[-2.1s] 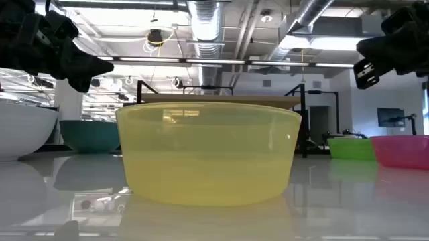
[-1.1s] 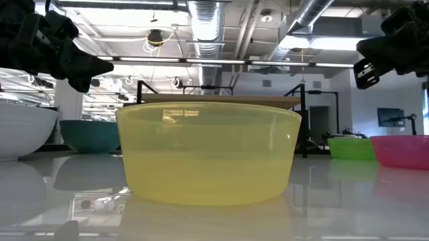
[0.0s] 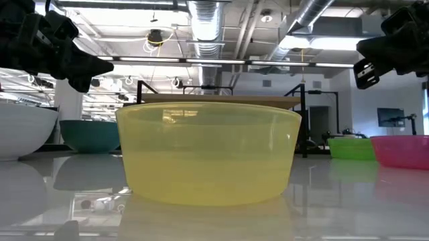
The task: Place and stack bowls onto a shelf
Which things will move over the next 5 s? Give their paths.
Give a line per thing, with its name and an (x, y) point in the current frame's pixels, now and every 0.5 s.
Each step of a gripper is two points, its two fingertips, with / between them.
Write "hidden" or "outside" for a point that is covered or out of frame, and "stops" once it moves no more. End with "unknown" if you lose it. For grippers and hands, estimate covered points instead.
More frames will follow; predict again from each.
robot's left gripper: (111, 69)/(111, 69) (111, 69)/(111, 68) (111, 69)/(111, 69) (112, 69)/(112, 69) (117, 57)/(117, 57) (117, 62)/(117, 56) (114, 75)/(122, 68) (94, 95)/(107, 93) (72, 118)/(87, 119) (53, 120)/(68, 122) (53, 128)/(65, 130)
robot's right gripper: (360, 47)/(357, 49) (360, 47)/(357, 49) (360, 47)/(357, 49) (351, 36)/(349, 39) (331, 59)/(330, 61) (329, 70)/(329, 73) (321, 61)/(322, 66) (315, 81)/(317, 85) (315, 91)/(316, 96) (314, 90)/(316, 95) (317, 89)/(319, 94)

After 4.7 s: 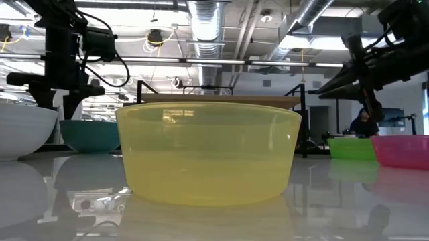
teal ribbed bowl: (91, 137) (87, 136) (108, 90) (128, 45) (151, 43) (176, 70) (186, 81) stops
robot's left gripper: (52, 120)/(67, 122) (51, 138)/(60, 139) (61, 123)/(61, 123) (105, 47)/(105, 47) (152, 50)/(152, 50) (169, 77)/(169, 77) (165, 84)/(167, 84) (159, 76)/(168, 73) (130, 37)/(140, 31) (119, 47)/(129, 40) (125, 59)/(133, 51)
robot's right gripper: (316, 91)/(318, 96) (318, 87)/(320, 92) (324, 81)/(325, 86) (323, 77)/(324, 83) (321, 71)/(322, 77) (321, 68)/(322, 74) (320, 53)/(320, 60) (317, 43)/(317, 49) (295, 50)/(297, 64) (261, 87)/(270, 97) (252, 120)/(265, 124)

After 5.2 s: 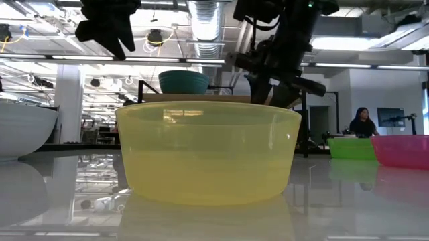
light blue bowl: hidden hidden hidden (219, 91) (210, 68) (202, 39) (192, 52) (188, 74) (184, 75) (183, 73) (182, 72)
robot's left gripper: (126, 59)/(133, 51) (132, 56)/(141, 50) (161, 68)/(169, 61) (185, 71)/(193, 62) (190, 68)/(193, 65) (191, 54)/(191, 54) (177, 57)/(177, 57) (175, 82)/(175, 82) (172, 72)/(175, 70) (164, 78)/(169, 76) (162, 58)/(166, 56)
robot's right gripper: (252, 120)/(264, 124) (249, 134)/(255, 135) (247, 105)/(248, 105) (243, 88)/(244, 88) (235, 60)/(236, 60) (234, 25)/(249, 35) (265, 27)/(280, 32) (264, 33)/(279, 38) (263, 33)/(279, 39) (258, 29)/(273, 36) (250, 33)/(266, 42)

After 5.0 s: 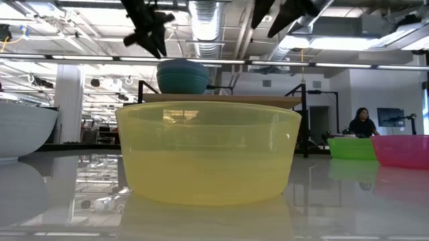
white bowl: (4, 131) (4, 131) (4, 131) (4, 131) (12, 126) (28, 116) (121, 70) (176, 52) (206, 44) (197, 52) (188, 59)
robot's left gripper: (162, 58)/(166, 56) (138, 15)/(142, 11) (92, 2)/outside (66, 23)/(66, 18) (69, 20)/(69, 13) (72, 20)/(72, 14) (120, 9)/(121, 0) (164, 15)/(168, 2) (188, 34)/(191, 30) (190, 30)/(190, 30) (168, 49)/(168, 49)
robot's right gripper: (250, 33)/(266, 42) (183, 61)/(203, 78) (117, 77)/(134, 93) (46, 78)/(70, 104) (44, 126)/(73, 147) (78, 132)/(79, 133) (171, 78)/(171, 78) (218, 53)/(219, 53) (231, 41)/(233, 42) outside/(250, 5) outside

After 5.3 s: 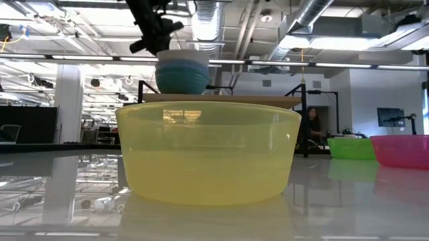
robot's left gripper: (170, 66)/(170, 66) (166, 73)/(168, 72) (159, 57)/(167, 54) (136, 24)/(143, 19) (84, 26)/(86, 13) outside outside outside outside outside outside
robot's right gripper: outside/(268, 3) outside/(267, 6) outside/(265, 9) (205, 4)/(220, 21) (148, 12)/(165, 38) (74, 13)/(98, 49) (21, 33)/(55, 74) outside/(20, 63) outside outside outside/(21, 100)

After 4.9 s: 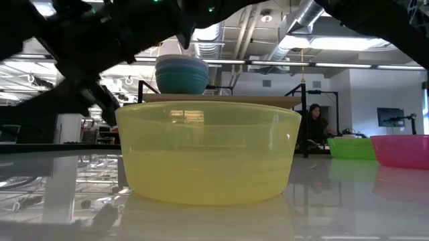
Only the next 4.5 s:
coral red bowl: hidden hidden hidden hidden (0, 64) (105, 16) (175, 18) (186, 47) (183, 56) (181, 56)
robot's left gripper: outside outside outside outside outside (134, 24)/(134, 24) (172, 23)/(172, 23) (171, 47)/(171, 47) (171, 60)/(171, 60) (161, 62)/(165, 60)
robot's right gripper: outside/(8, 106) outside/(90, 37) outside outside/(183, 5) outside outside outside (295, 13)/(301, 16) (326, 57)/(333, 61) (332, 75)/(340, 80)

